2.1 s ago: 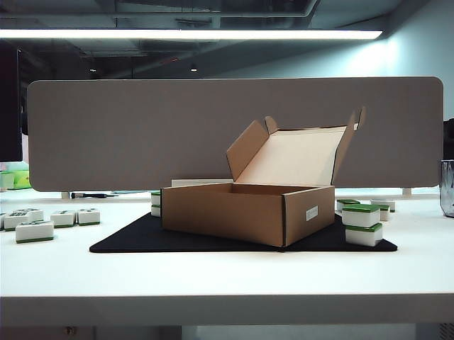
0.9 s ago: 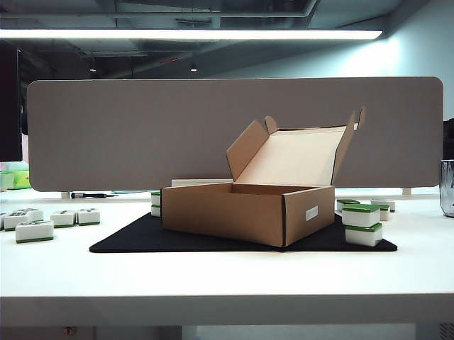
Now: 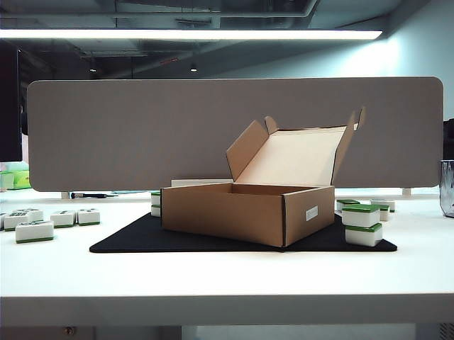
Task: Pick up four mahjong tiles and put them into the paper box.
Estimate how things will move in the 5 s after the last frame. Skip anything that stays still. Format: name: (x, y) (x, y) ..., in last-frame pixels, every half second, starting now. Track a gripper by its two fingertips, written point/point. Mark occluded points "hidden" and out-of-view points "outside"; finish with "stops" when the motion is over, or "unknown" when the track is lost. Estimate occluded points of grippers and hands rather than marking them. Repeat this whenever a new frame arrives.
green and white mahjong tile: (162, 198) (162, 198) (162, 198) (162, 198) (162, 198) (162, 198) (162, 198) (162, 198) (161, 198) (159, 179) (185, 141)
green and white mahjong tile: (162, 210) (162, 210) (162, 210) (162, 210) (162, 210) (162, 210) (162, 210) (162, 210) (161, 210) (160, 192) (188, 154)
robot's left gripper: outside outside outside outside/(1, 43) (99, 87)/(100, 86) (145, 139)/(159, 139) (146, 177)/(172, 180) (151, 196)/(177, 200) (153, 210)/(175, 214) (155, 206)/(169, 209) (178, 143)/(193, 142)

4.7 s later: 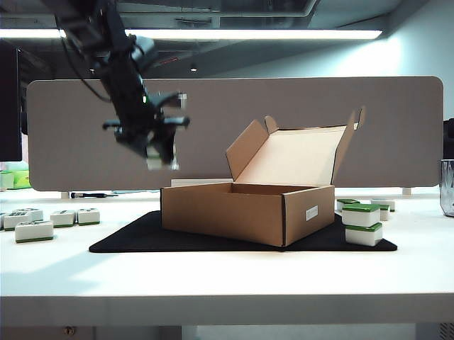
green and white mahjong tile: (158, 150) (210, 133) hidden hidden hidden hidden hidden hidden hidden (232, 200) (232, 200)
green and white mahjong tile: (159, 163) (213, 147) hidden hidden hidden hidden hidden hidden hidden hidden hidden
robot's left gripper: (156, 166)/(171, 167) (208, 146)/(223, 145) (226, 203)/(242, 205) (223, 218)/(239, 221) (222, 218)/(240, 221) (218, 217)/(245, 220) (234, 157)/(264, 156) (311, 152)/(350, 149) (338, 199)/(381, 202) (340, 222)/(384, 227) (341, 224)/(382, 231)

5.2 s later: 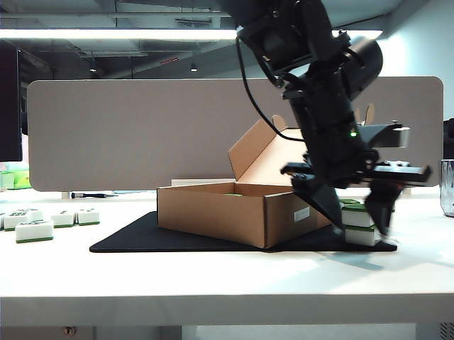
green and white mahjong tile: (361, 215) (366, 216) (371, 217) (369, 207) (373, 177) (350, 142) (299, 146) (263, 172) hidden hidden hidden
green and white mahjong tile: (363, 234) (366, 235) (370, 236) (369, 226) (372, 195) (349, 159) (298, 161) (262, 187) hidden hidden hidden
robot's left gripper: (342, 226)/(384, 236) (348, 234)/(391, 247) (358, 237)/(383, 244) (355, 234)/(381, 241) (359, 207)/(385, 212) (352, 152)/(376, 153) (281, 162)/(300, 165) (253, 188)/(270, 188) (245, 219)/(262, 222) (244, 220)/(261, 223) (244, 223)/(261, 226)

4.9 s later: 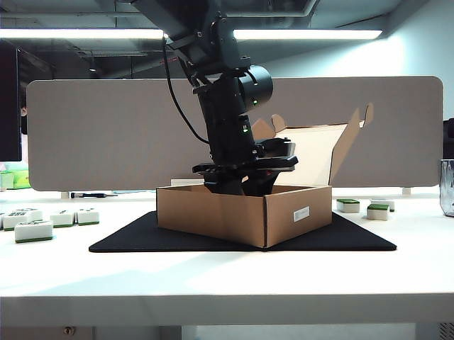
robot's left gripper: (244, 223)/(261, 225) (238, 224)/(267, 228) (232, 186)/(262, 187) (159, 65)/(183, 61) (9, 26)/(31, 26) outside outside outside outside outside outside

